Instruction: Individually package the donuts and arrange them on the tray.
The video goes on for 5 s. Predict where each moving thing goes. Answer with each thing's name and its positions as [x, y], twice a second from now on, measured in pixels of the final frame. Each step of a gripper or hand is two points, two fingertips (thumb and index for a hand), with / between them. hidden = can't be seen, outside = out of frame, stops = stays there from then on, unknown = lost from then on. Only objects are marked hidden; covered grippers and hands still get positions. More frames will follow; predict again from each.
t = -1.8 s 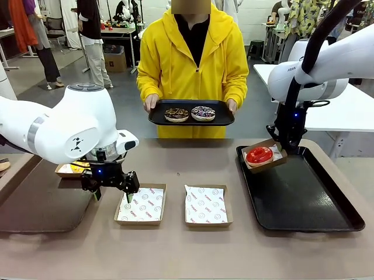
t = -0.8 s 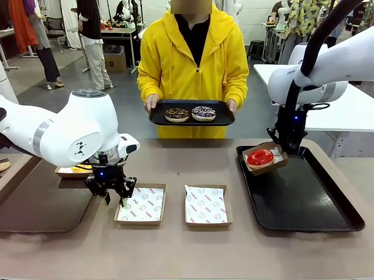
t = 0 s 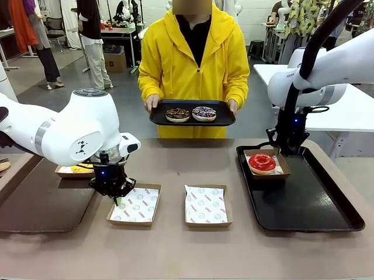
paper-lined cardboard box: [134, 205] [134, 205] [139, 180] [143, 156] [148, 143] [150, 139] stops
chocolate donut with golden sprinkles: [178, 115] [176, 115] [176, 114] [175, 112] [175, 112] [173, 106] [164, 109] [155, 133] [154, 139] stops
dark donut with multicolored sprinkles: [204, 114] [203, 114] [203, 112] [202, 111] [201, 110] [201, 109] [202, 109] [205, 110] [201, 113] [194, 115] [190, 117]
small black serving tray: [192, 113] [192, 113] [191, 112] [190, 110] [190, 110] [189, 109] [191, 109] [193, 110] [189, 113] [183, 115] [179, 117]
hand on the left: [154, 107]/[150, 113] [154, 107]/[150, 112] [160, 100]/[155, 106] [166, 93]/[161, 101] [178, 103]/[172, 109] [182, 103]/[176, 107] [176, 105]/[169, 107] [170, 128]/[160, 134] [160, 127]/[151, 133] [148, 118]/[143, 124] [139, 111]/[135, 117]
hand on the right: [232, 111]/[234, 115] [231, 111]/[234, 115] [230, 110]/[233, 114] [229, 109]/[232, 113] [228, 108]/[231, 112] [228, 107]/[231, 112] [229, 106]/[232, 110] [230, 107]/[233, 111] [227, 109]/[230, 114] [222, 112]/[225, 117] [218, 114]/[221, 119]
robot's left gripper: [118, 203]/[118, 203] [118, 203]/[118, 203] [121, 193]/[120, 193] [124, 153]/[124, 153] [129, 139]/[128, 139] [132, 136]/[131, 136] stops
robot's right gripper: [289, 155]/[275, 154] [294, 153]/[271, 153] [298, 146]/[273, 141] [328, 142]/[310, 127] [359, 150]/[352, 129] [370, 158]/[366, 136] stops

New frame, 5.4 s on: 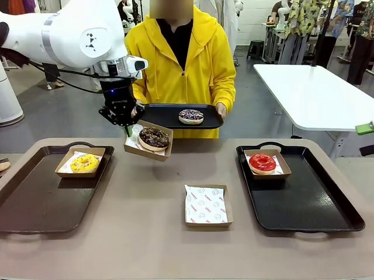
paper-lined cardboard box: [148, 141] [99, 132] [72, 153] [61, 161] [60, 162] [44, 168] [35, 177] [34, 180] [36, 184] [38, 189] [40, 194]
chocolate donut with golden sprinkles: [154, 139] [108, 132] [82, 151] [71, 160] [70, 161] [55, 166] [45, 176] [44, 179] [46, 182] [47, 188] [48, 192]
dark donut with multicolored sprinkles: [191, 117] [195, 116] [200, 114] [201, 114] stops
small black serving tray: [180, 116] [183, 116] [188, 113] [190, 112] stops
hand on the left: [140, 110]/[135, 117] [141, 111]/[138, 117] [147, 108]/[144, 114] [149, 107]/[146, 113] [149, 108]/[146, 113] stops
hand on the right: [220, 114]/[223, 118] [225, 114]/[227, 118] [229, 112]/[231, 116] [230, 111]/[233, 115] [230, 111]/[233, 115] [231, 111]/[234, 115] [231, 111]/[234, 116] outside outside [231, 111]/[234, 116] [231, 111]/[234, 116]
robot's left gripper: [129, 135]/[129, 135] [79, 126]/[78, 126] [46, 150]/[45, 150] [38, 157]/[37, 157] [38, 157]/[38, 157] [23, 162]/[23, 162] [12, 173]/[12, 173] [13, 177]/[13, 177] [15, 178]/[14, 178] [17, 184]/[17, 184] [20, 191]/[20, 191]
robot's right gripper: [361, 152]/[356, 131] [313, 138]/[295, 123] [280, 165]/[255, 158] [274, 166]/[249, 160] [275, 166]/[250, 160] [254, 178]/[227, 178] [242, 189]/[213, 191] [243, 189]/[214, 188] [244, 192]/[215, 192] [244, 201]/[215, 198] [242, 207]/[213, 204]

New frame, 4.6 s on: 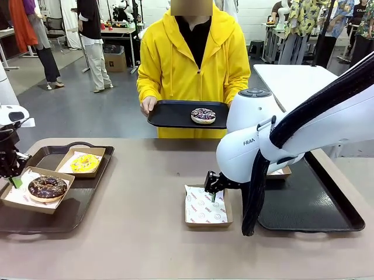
paper-lined cardboard box: [39, 190] [40, 195] [40, 199] stops
paper-lined cardboard box: [208, 206] [208, 206] [208, 206] [207, 206] [205, 201] [204, 186] [205, 160] [205, 135] [205, 130] stops
chocolate donut with golden sprinkles: [47, 189] [49, 193] [48, 197] stops
dark donut with multicolored sprinkles: [203, 116] [204, 115] [203, 115] [202, 115] [202, 115] [201, 115] [200, 114] [200, 113] [195, 108] [188, 101] [201, 123]
hand on the left: [151, 110]/[147, 115] [151, 110]/[148, 115] [151, 110]/[148, 115] [150, 110]/[147, 115] [150, 109]/[147, 114] [156, 109]/[153, 114] [182, 110]/[177, 115] [207, 111]/[201, 115] [207, 105]/[200, 109] [200, 98]/[193, 103] [214, 124]/[205, 130]
robot's left gripper: [17, 186]/[17, 186] [21, 192]/[21, 192] [31, 191]/[8, 191] [34, 189]/[4, 189] [35, 186]/[5, 188] [31, 158]/[9, 173] outside outside outside stops
robot's right gripper: [243, 202]/[214, 200] [242, 207]/[213, 205] [229, 208]/[221, 207] [227, 206]/[222, 206] [225, 204]/[224, 204] [226, 178]/[226, 178] [224, 139]/[224, 139] [222, 129]/[222, 129] [226, 128]/[226, 128] stops

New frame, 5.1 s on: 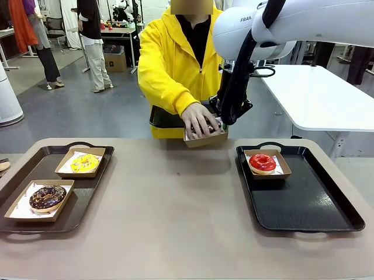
paper-lined cardboard box: [206, 131] [206, 131] [217, 129] [263, 128] [302, 149] [301, 165] [300, 166] [301, 168] [302, 179] [304, 190] [302, 197]
dark donut with multicolored sprinkles: [205, 127] [203, 129] [212, 127] [256, 127] [294, 150] [294, 167] [293, 167] [294, 170] [296, 181] [298, 192] [297, 197]
small black serving tray: [192, 114] [186, 116] [178, 118] [173, 119] [178, 118] [199, 113] [226, 102] [245, 93] [263, 88] [289, 89] [304, 93]
hand on the left: [218, 129]/[209, 135] [169, 98]/[162, 106] [143, 113]/[137, 117] [135, 114]/[129, 118] [141, 115]/[135, 120] [162, 114]/[157, 121] [196, 105]/[192, 112] [224, 97]/[223, 104] [254, 94]/[255, 100] [290, 99]/[291, 103] [307, 101]/[312, 106]
hand on the right: outside outside [219, 114]/[222, 118] [215, 116]/[218, 120] [217, 111]/[221, 116] [226, 102]/[234, 105] [238, 89]/[252, 87] [245, 80]/[256, 76] [248, 77]/[258, 72] [263, 79]/[272, 74] [276, 82]/[284, 80]
robot's right gripper: [225, 128]/[225, 128] [225, 128]/[225, 128] [232, 123]/[231, 123] [286, 119]/[286, 119] [325, 144]/[324, 144] [320, 162]/[320, 162] [320, 162]/[319, 162] [320, 163]/[319, 163] [321, 177]/[320, 177] [323, 188]/[322, 188] [321, 194]/[317, 194]

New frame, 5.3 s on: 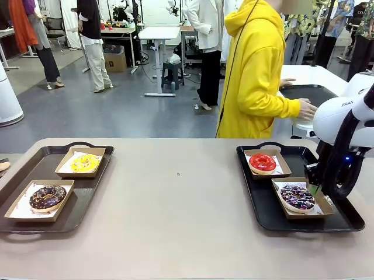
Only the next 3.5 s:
small black serving tray: [310, 96] [315, 104] [321, 106] stops
hand on the left: [311, 103]/[319, 111] [317, 108]/[325, 117] [323, 111]/[332, 121] [327, 114]/[334, 122] stops
hand on the right: [292, 84]/[296, 80] [299, 90]/[304, 87] [305, 94]/[310, 91] stops
robot's right gripper: [333, 192]/[307, 191] [331, 192]/[307, 191] [335, 191]/[306, 189] [357, 168]/[332, 156] outside outside stops

